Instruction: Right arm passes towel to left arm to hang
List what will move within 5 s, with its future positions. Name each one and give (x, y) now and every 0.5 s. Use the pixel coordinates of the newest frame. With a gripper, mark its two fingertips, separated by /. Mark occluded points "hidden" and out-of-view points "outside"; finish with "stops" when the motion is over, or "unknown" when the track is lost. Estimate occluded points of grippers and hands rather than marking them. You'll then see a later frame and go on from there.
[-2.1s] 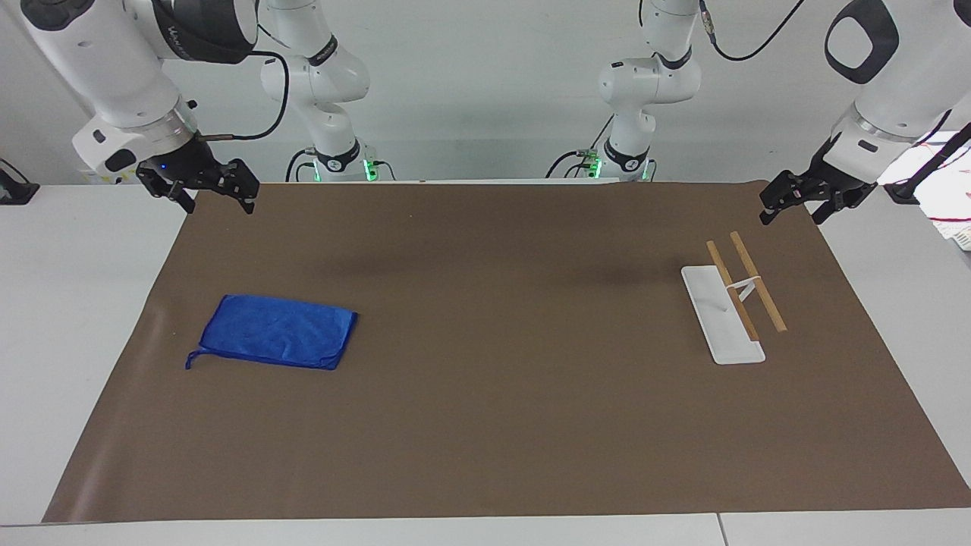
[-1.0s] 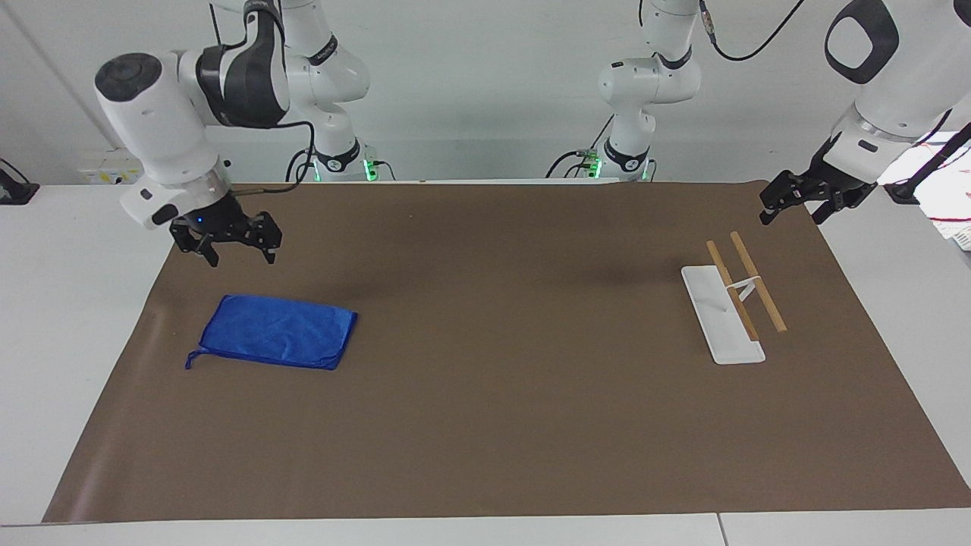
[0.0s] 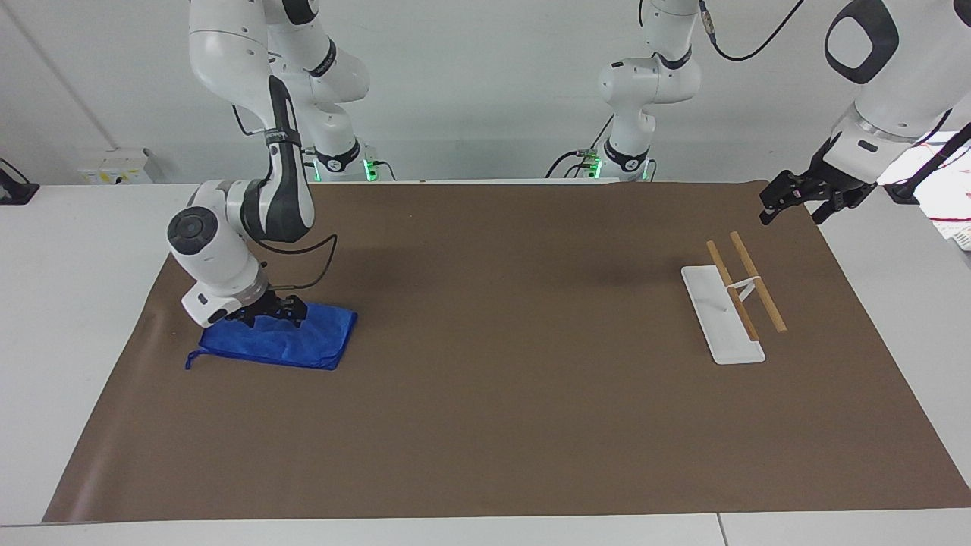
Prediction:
blue towel: (278, 331) (278, 331) (278, 331) (279, 332) (297, 333) (375, 306) (492, 267) (574, 247) (593, 244) stops
robot's left gripper: (768, 220)/(816, 219) (768, 220)/(816, 219) (768, 220)/(816, 219) (768, 220)/(816, 219) (768, 220)/(816, 219) (768, 220)/(816, 219) (763, 220)/(812, 220) (699, 234)/(745, 230) (636, 258)/(673, 248) (620, 267)/(644, 249) (610, 269)/(622, 260)
robot's right gripper: (252, 324)/(295, 324) (259, 325)/(301, 325) (263, 325)/(303, 325) (279, 327)/(289, 327) (289, 319)/(291, 319) (356, 286)/(358, 287) (481, 250)/(483, 251) (574, 228)/(575, 229) (593, 226)/(594, 227) stops

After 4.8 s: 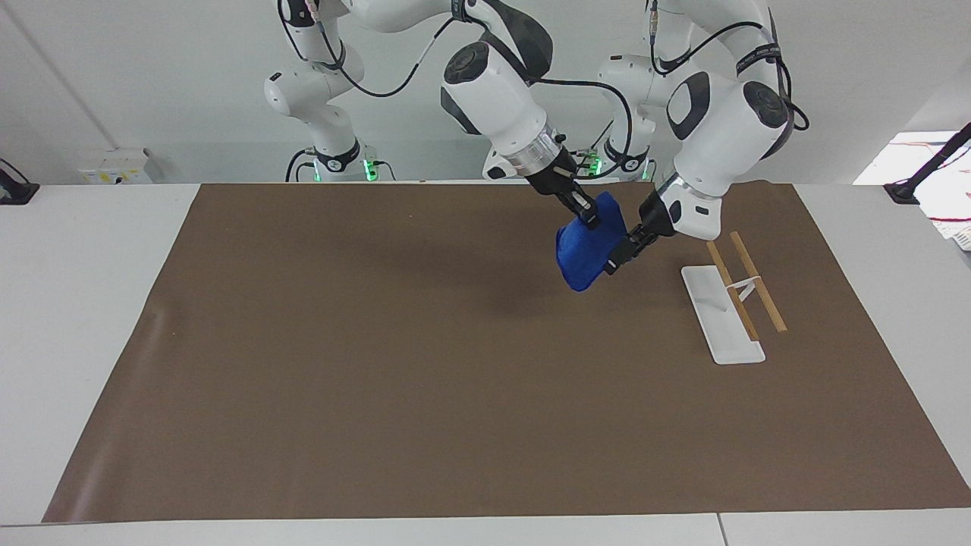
blue towel: (592, 244) (593, 244) (600, 258) (629, 291) (688, 302) (745, 302) (758, 295) (763, 292) (766, 290) (742, 306) (742, 306)
robot's left gripper: (610, 270)/(632, 254) (618, 265)/(619, 264) (632, 266)/(632, 265) (655, 271)/(655, 270) (727, 279)/(727, 279) (800, 276)/(800, 276) (839, 264)/(838, 264) (846, 266)/(846, 265) (851, 266)/(850, 264) (843, 276)/(834, 259) (819, 279)/(831, 258)
robot's right gripper: (593, 226)/(594, 227) (593, 226)/(594, 227) (591, 227)/(593, 228) (540, 242)/(566, 255) (405, 280)/(448, 288) (282, 259)/(331, 263) (215, 199)/(269, 201) (202, 200)/(257, 202) (204, 198)/(259, 199) (200, 200)/(253, 202) (198, 203)/(251, 205)

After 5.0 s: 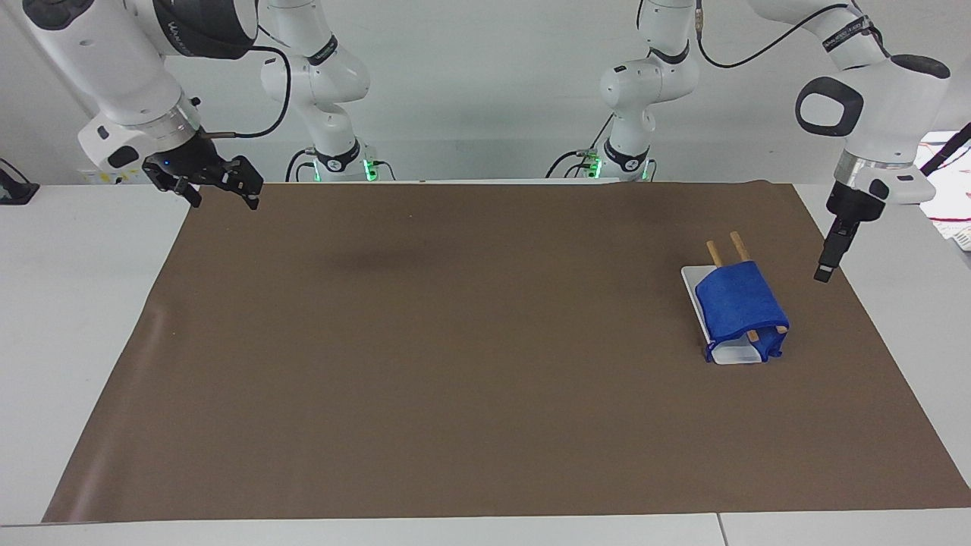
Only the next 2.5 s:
robot's left gripper: (823, 279)/(833, 257) (767, 272)/(805, 263) (758, 241)/(805, 239) (750, 217)/(798, 218) (755, 212)/(804, 212) (756, 213)/(805, 213)

